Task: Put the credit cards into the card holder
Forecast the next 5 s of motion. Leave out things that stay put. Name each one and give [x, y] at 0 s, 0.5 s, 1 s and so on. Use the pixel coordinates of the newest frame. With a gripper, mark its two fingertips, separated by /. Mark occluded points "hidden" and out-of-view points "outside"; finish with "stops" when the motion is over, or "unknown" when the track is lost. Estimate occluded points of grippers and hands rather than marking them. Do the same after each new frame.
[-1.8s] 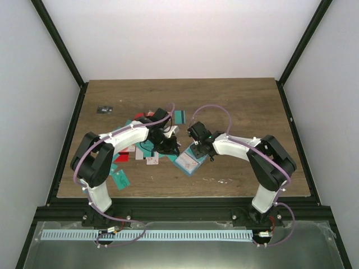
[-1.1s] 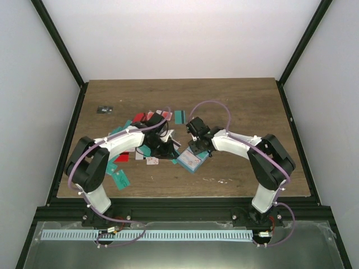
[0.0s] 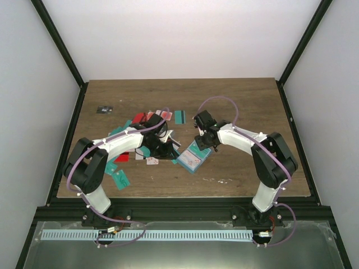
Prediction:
robot's left gripper: [173, 158]/[176, 158] [173, 159]/[175, 159] [173, 159]/[175, 159] [174, 156]/[176, 156] [187, 138]/[189, 138] [190, 139]/[191, 138] [190, 139]/[192, 139] [181, 141]/[183, 141] [167, 163]/[174, 161] [174, 162]/[183, 158] [177, 159]/[185, 155]
robot's right gripper: [200, 144]/[209, 140] [199, 145]/[208, 141] [201, 142]/[210, 138] [203, 146]/[212, 142] [202, 146]/[211, 143] [198, 141]/[207, 137] [204, 139]/[207, 138] [210, 143]/[210, 143] [211, 149]/[211, 149] [209, 150]/[209, 150] [207, 151]/[208, 151]

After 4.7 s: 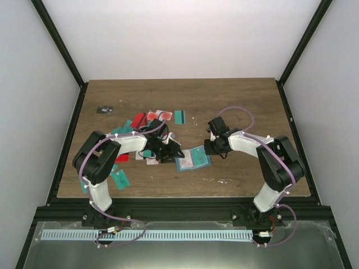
robot's left gripper: [176, 161]/[184, 157] [182, 154]/[189, 150] [191, 153]/[199, 150] [192, 155]/[194, 154] [192, 155]/[192, 155] [193, 155]/[193, 155] [196, 153]/[196, 153] stops
robot's right gripper: [208, 151]/[208, 151] [207, 151]/[207, 151] [204, 153]/[204, 153] [204, 155]/[204, 155] [202, 154]/[203, 154] [192, 155]/[198, 156] [201, 144]/[209, 146] [206, 167]/[212, 170] [204, 165]/[209, 170] [203, 160]/[207, 163] [203, 163]/[206, 165]

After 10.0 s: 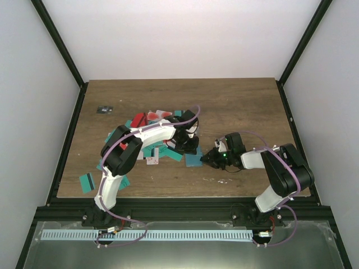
blue card holder: [194, 156] [194, 156] [194, 156] [194, 156] [194, 156] [193, 156] [193, 156] [192, 156] [191, 156] [184, 155] [183, 155]
teal card with black stripe: [174, 154] [174, 154] [174, 154] [174, 154] [174, 154] [174, 154] [174, 154] [174, 154] [172, 153] [165, 152] [163, 152]
robot's left gripper: [195, 153]/[195, 153] [193, 154]/[193, 154] [192, 154]/[192, 154] [192, 155]/[192, 155] [192, 155]/[192, 155] [192, 155]/[192, 155] [190, 154]/[193, 154] [190, 153]/[190, 153] [189, 152]/[190, 153] [182, 151]/[185, 151] [181, 151]/[182, 151]
robot's right gripper: [201, 160]/[203, 162] [201, 160]/[203, 162] [201, 161]/[203, 162] [201, 160]/[203, 162] [198, 154]/[201, 156] [192, 160]/[193, 161] [193, 161]/[193, 161] [194, 161]/[195, 161] [197, 164]/[197, 164] [203, 170]/[203, 170] [207, 168]/[207, 168]

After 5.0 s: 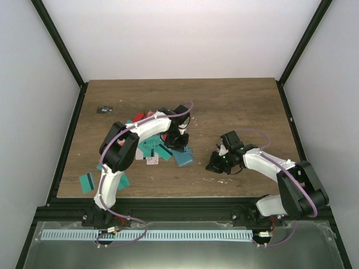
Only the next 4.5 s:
robot's left gripper: [181, 151]/[182, 151] [178, 144]/[182, 145] [170, 151]/[171, 151] [174, 149]/[175, 149] [177, 151]/[177, 151] [171, 148]/[176, 148] [145, 117]/[166, 116] [108, 129]/[130, 127] [96, 143]/[117, 140] [98, 127]/[117, 124]
robot's right gripper: [207, 168]/[207, 168] [201, 159]/[204, 161] [193, 151]/[196, 152] [189, 149]/[191, 151] [186, 149]/[188, 151] [183, 135]/[188, 138] [201, 107]/[217, 110] [225, 122]/[246, 124] [229, 136]/[250, 135] [234, 128]/[254, 127]

